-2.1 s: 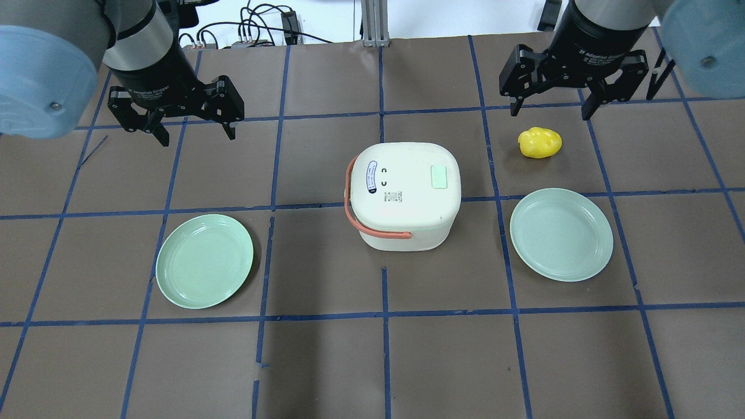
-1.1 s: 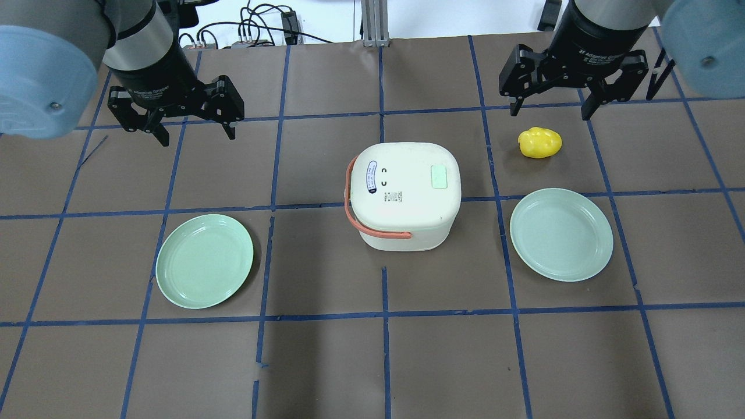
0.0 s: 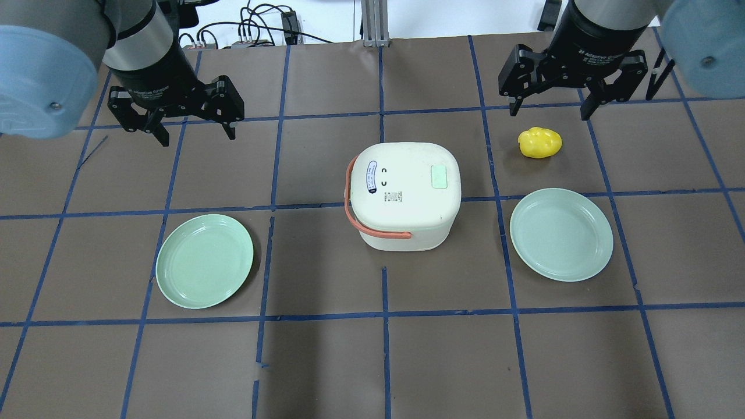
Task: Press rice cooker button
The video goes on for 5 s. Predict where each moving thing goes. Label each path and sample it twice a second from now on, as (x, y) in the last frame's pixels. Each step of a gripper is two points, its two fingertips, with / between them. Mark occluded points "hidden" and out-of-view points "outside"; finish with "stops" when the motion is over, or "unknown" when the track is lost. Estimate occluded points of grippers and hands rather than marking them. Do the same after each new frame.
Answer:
robot's right gripper: (515, 111)/(580, 114) (514, 111)/(580, 114) (514, 110)/(579, 114) (514, 110)/(579, 114) (514, 111)/(579, 115) (513, 112)/(579, 116) (513, 113)/(579, 117) (513, 117)/(543, 121) (480, 131)/(483, 131) (455, 140)/(456, 140) (448, 150)/(448, 150)

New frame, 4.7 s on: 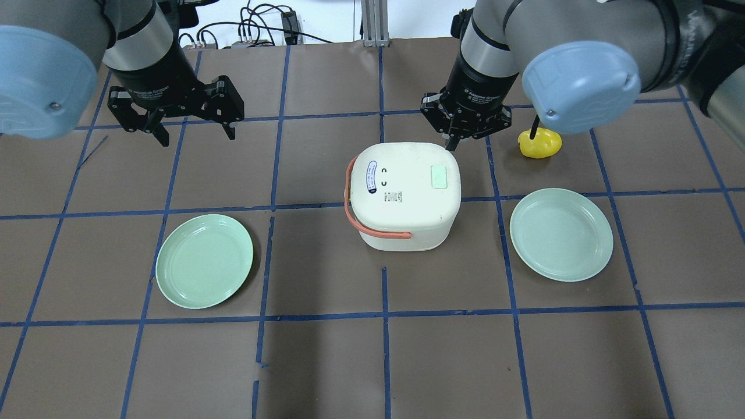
robot's right gripper: (451, 145)/(451, 145) (446, 155)/(447, 155) (441, 158)/(441, 158) (438, 159)/(438, 159) (438, 160)/(439, 160) (439, 162)/(439, 162) (440, 168)/(440, 168) (439, 170)/(440, 170) (440, 168)/(440, 168) (439, 159)/(441, 160) (448, 141)/(453, 142)

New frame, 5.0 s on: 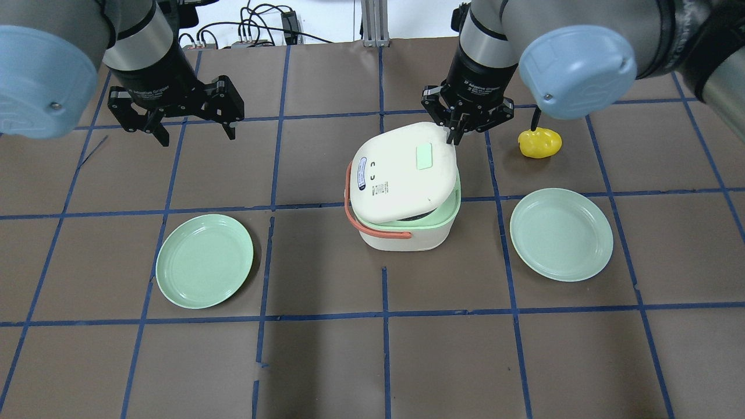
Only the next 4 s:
white rice cooker lid: (404, 173) (362, 157) (356, 155) stops
robot's right gripper: (449, 140)/(454, 141) (488, 122)/(504, 123) (527, 102)/(560, 100) (526, 107)/(582, 100) (528, 102)/(593, 96) (526, 96)/(590, 91) stops

